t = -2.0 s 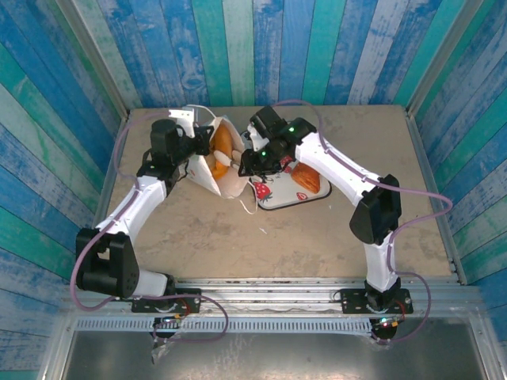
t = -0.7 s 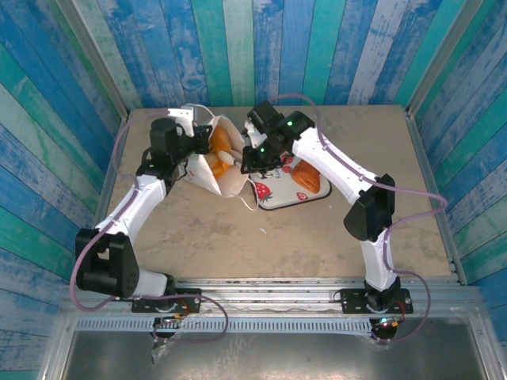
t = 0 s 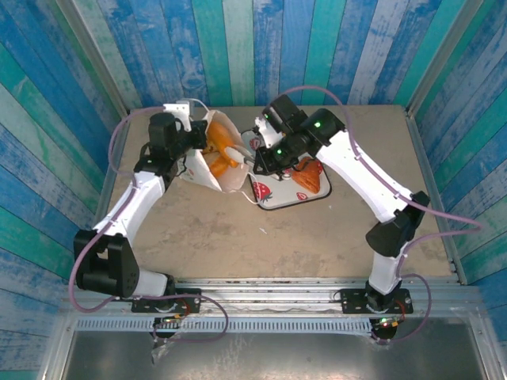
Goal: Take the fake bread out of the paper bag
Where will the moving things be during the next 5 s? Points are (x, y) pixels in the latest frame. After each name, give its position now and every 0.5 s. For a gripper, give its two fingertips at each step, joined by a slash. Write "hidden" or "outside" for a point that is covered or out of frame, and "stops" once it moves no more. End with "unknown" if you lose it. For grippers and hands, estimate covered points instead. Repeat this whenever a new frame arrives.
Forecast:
white-tipped tongs: (256, 164) (281, 169) (301, 163) (302, 168) (293, 174) (282, 176) (276, 179) (276, 180) (277, 181) (278, 181) (286, 178)
long baguette bread: (223, 143) (242, 142) (265, 130) (274, 143) (272, 158) (266, 160) (261, 162) (260, 165) (259, 168) stops
robot's right gripper: (255, 172)/(263, 169) (282, 178)/(290, 175) (305, 172)/(314, 169) (300, 180)/(309, 177) (290, 185)/(298, 182) (284, 185)/(292, 182) (279, 191)/(286, 188) (277, 193)/(287, 188) (277, 195)/(287, 190) (276, 196)/(287, 190) (283, 191)/(293, 186)

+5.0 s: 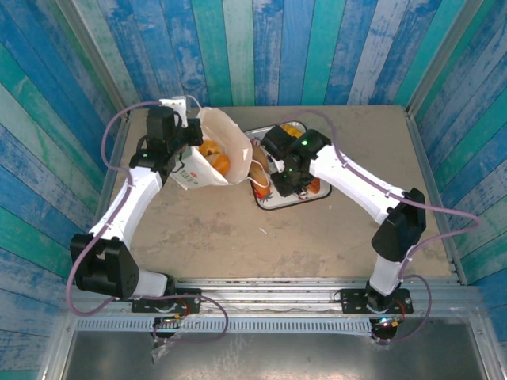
white paper bag: (210, 150) (212, 156) stops
white-tipped tongs: (286, 178) (291, 170) (274, 172) (253, 177) (242, 180) (241, 180) (240, 180) (240, 178) (241, 175) (243, 165) (240, 166)
golden ring bread: (209, 150) (214, 152) (216, 154) (218, 154) (219, 154) (220, 153) (220, 152) (220, 149) (219, 146) (219, 151) (213, 150)
robot's left gripper: (199, 121)/(199, 121) (207, 126)/(207, 126) (212, 129)/(212, 129) (215, 131)/(215, 131) (216, 133)/(216, 133) (217, 133)/(217, 133) (217, 133)/(217, 133) (217, 134)/(217, 134) (217, 134)/(217, 134) (216, 134)/(216, 134) (209, 134)/(209, 134)
robot's right gripper: (283, 191)/(293, 186) (296, 182)/(307, 178) (272, 180)/(283, 175) (249, 189)/(259, 183) (242, 188)/(253, 181) (243, 189)/(255, 183) (240, 187)/(253, 181) (241, 186)/(249, 182) (244, 183)/(251, 179) (250, 172)/(256, 169) (239, 175)/(247, 172)

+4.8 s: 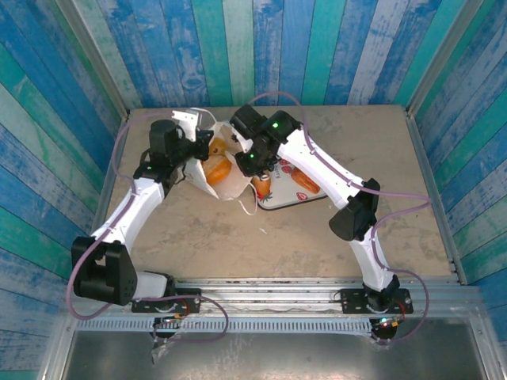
white-tipped tongs: (242, 164) (235, 169) (228, 176) (228, 177) (230, 177) (232, 178) (233, 179) (234, 180) (231, 178) stops
oval bread loaf: (216, 170) (212, 169) (210, 167) (209, 166) stops
golden ring bread: (215, 150) (208, 150) (208, 150) (208, 149) (208, 148) (207, 148) (205, 149) stops
robot's right gripper: (245, 174)/(251, 171) (233, 176)/(242, 173) (227, 184)/(239, 180) (227, 184)/(240, 181) (230, 185)/(237, 183) (235, 179)/(241, 177) (235, 184)/(242, 182) (235, 189)/(246, 188) (228, 184)/(239, 185) (233, 185)/(243, 186) (231, 180)/(242, 183)

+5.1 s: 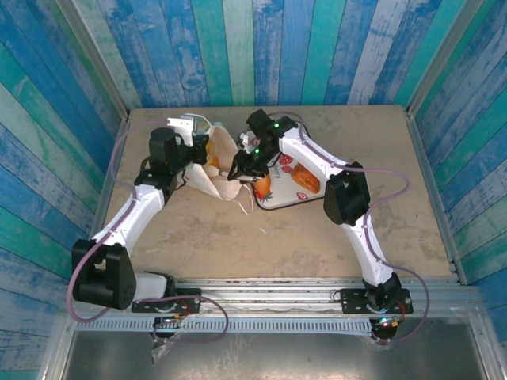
white-tipped tongs: (231, 175) (225, 173) (220, 172) (225, 174) (231, 172) (238, 174) (249, 180) (269, 176) (290, 167) (296, 168) (302, 169)
oval bread loaf: (206, 165) (202, 164) (199, 162) (202, 162) (208, 161) (213, 163) (220, 166) (238, 158) (261, 144) (271, 148) (281, 152)
robot's left gripper: (208, 137)/(208, 137) (208, 137)/(208, 137) (207, 137)/(207, 137) (206, 138)/(206, 138) (206, 137)/(206, 137) (204, 132)/(204, 132) (199, 127)/(199, 127) (197, 125)/(197, 125) (197, 125)/(197, 125) (205, 127)/(205, 127) (207, 128)/(207, 128)
robot's right gripper: (229, 180)/(240, 183) (224, 176)/(234, 180) (218, 174)/(226, 178) (221, 177)/(227, 180) (230, 177)/(237, 179) (235, 179)/(241, 181) (249, 188)/(256, 189) (269, 188)/(276, 188) (299, 172)/(306, 174) (309, 176)/(315, 179) (305, 174)/(311, 178)

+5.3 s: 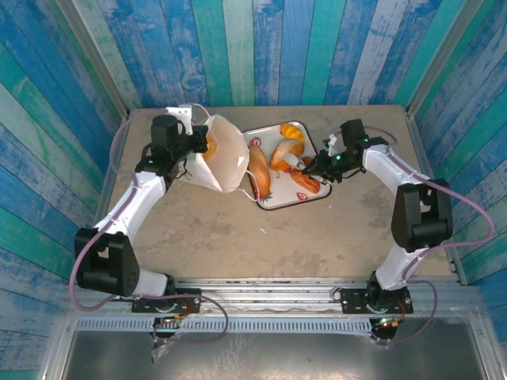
white-tipped tongs: (306, 169) (303, 171) (302, 173) (302, 175) (303, 178) (305, 180) (301, 175) (299, 167) (298, 167) (299, 173) (277, 175)
robot's right gripper: (304, 173)/(309, 177) (299, 176)/(305, 180) (299, 180)/(304, 184) (298, 181)/(306, 187) (301, 184)/(310, 191) (303, 186)/(308, 190) (297, 180)/(302, 184) (296, 170)/(299, 174) (293, 172)/(297, 176) (295, 176)/(301, 184) (297, 182)/(305, 188)

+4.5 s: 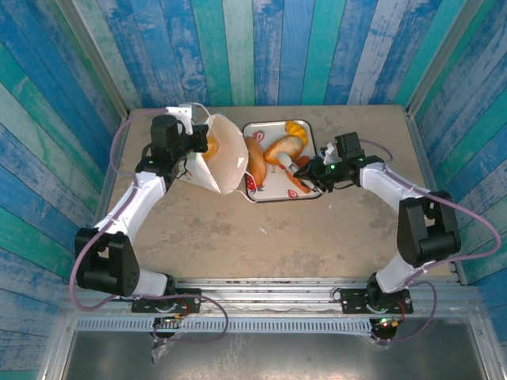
white paper bag: (211, 155) (210, 157) (210, 158) (209, 162) (209, 162) (209, 164) stops
white-tipped tongs: (299, 173) (277, 175) (256, 178) (236, 181) (224, 176) (222, 178) (222, 179) (223, 176) (224, 180) (221, 185) (219, 186)
golden ring bread: (207, 146) (208, 149) (209, 151) (210, 152) (207, 151) (209, 151) (211, 153) stops
small orange bread roll: hidden hidden (196, 162) (196, 165) hidden hidden (200, 174) (200, 176) (200, 177) (203, 175) (203, 173)
robot's left gripper: (208, 127)/(208, 127) (207, 128)/(208, 128) (206, 131)/(206, 131) (207, 135)/(207, 135) (209, 139)/(209, 139) (209, 140)/(209, 140) (209, 139)/(209, 139) (207, 138)/(207, 138) (209, 140)/(209, 140) stops
robot's right gripper: (295, 176)/(301, 184) (297, 182)/(304, 188) (260, 183)/(269, 183) (235, 189)/(246, 188) (219, 181)/(231, 181) (214, 179)/(224, 180) (221, 184)/(232, 184) (216, 181)/(227, 180) (217, 188)/(229, 186) (216, 191)/(228, 188) (214, 191)/(223, 188)

